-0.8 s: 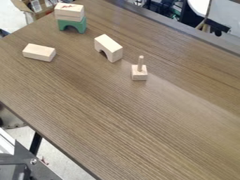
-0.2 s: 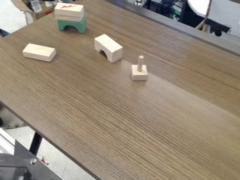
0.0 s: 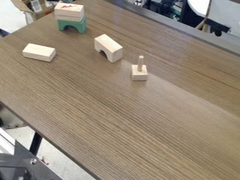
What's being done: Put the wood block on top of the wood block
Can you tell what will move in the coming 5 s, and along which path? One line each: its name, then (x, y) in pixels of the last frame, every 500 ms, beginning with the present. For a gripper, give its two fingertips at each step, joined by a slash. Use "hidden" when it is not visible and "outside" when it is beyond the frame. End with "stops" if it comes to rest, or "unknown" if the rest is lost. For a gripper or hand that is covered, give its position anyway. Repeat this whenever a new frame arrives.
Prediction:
wood block with red marking: (69, 10) (69, 10) (69, 10) (69, 10) (69, 10) (71, 8) (72, 7) hidden hidden (13, 14) (14, 26)
black robot gripper: outside (64, 4)/(71, 0) (61, 8)/(69, 0) (60, 15)/(68, 3) (60, 21)/(66, 9) (62, 20)/(65, 11) (63, 11)/(66, 5) outside outside (1, 26)/(10, 16) (1, 38)/(10, 27)

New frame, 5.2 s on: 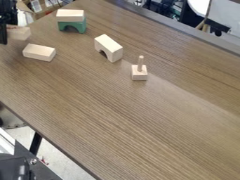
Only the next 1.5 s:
wood block with red marking: (14, 32) (17, 41) (25, 43) (35, 43)
plain rectangular wood block: (39, 52) (39, 52) (40, 53) (46, 53)
black robot gripper: (1, 44)/(10, 33) (4, 53)/(13, 42) (11, 54)/(20, 43) (21, 54)/(30, 43)

